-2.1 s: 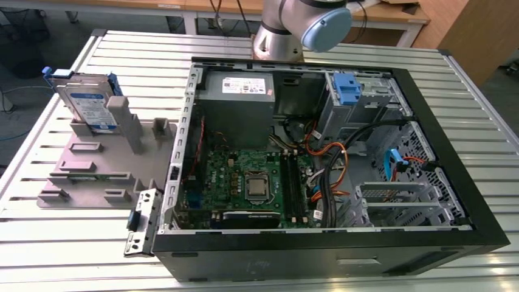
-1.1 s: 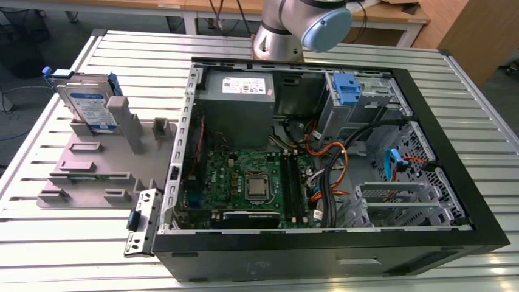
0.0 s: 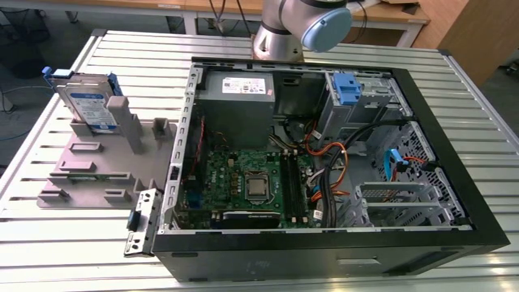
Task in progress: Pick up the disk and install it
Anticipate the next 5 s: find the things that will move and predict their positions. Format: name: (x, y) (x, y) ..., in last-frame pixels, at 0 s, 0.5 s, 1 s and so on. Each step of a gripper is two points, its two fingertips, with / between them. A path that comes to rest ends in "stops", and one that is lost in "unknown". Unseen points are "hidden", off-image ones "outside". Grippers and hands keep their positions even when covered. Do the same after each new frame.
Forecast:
gripper: outside outside outside outside outside outside/(22, 7) outside/(26, 14) (42, 6)/(30, 20) (50, 20)/(39, 34) (53, 25)/(42, 40) (56, 31)/(45, 45)

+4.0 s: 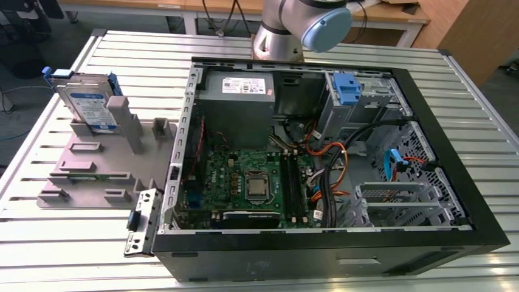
gripper: (50, 20)/(39, 34) (53, 25)/(42, 40) (56, 31)/(45, 45) (60, 38)/(50, 53) (63, 43)/(53, 58) (66, 48)/(56, 63) (68, 53)/(59, 67) (71, 58)/(62, 72) (74, 62)/(64, 77) (76, 66)/(67, 80) (77, 66)/(68, 80)

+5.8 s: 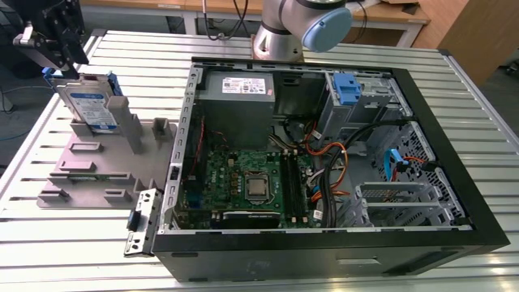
gripper: (77, 66)/(68, 81) (77, 67)/(69, 81) (78, 68)/(69, 82) (79, 69)/(70, 84) (80, 71)/(71, 85) (80, 72)/(72, 86) (81, 74)/(73, 88) (82, 75)/(74, 90) (83, 77)/(75, 92) stops

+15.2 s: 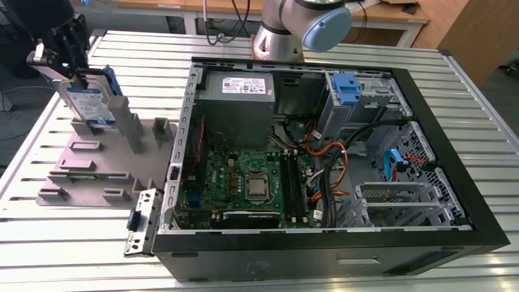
hard drive in blue caddy: (88, 95) (86, 90) (83, 85) (83, 84) (83, 83) (82, 83) (81, 81) (79, 78) (77, 74) (74, 70) (73, 68)
gripper: (82, 81)/(76, 91) (78, 74)/(72, 84) (75, 69)/(69, 78) (75, 68)/(69, 78) (75, 68)/(69, 78) (74, 68)/(69, 77) (74, 66)/(68, 76) (71, 62)/(65, 71) (68, 56)/(62, 66) (66, 52)/(59, 62) (64, 49)/(57, 58)

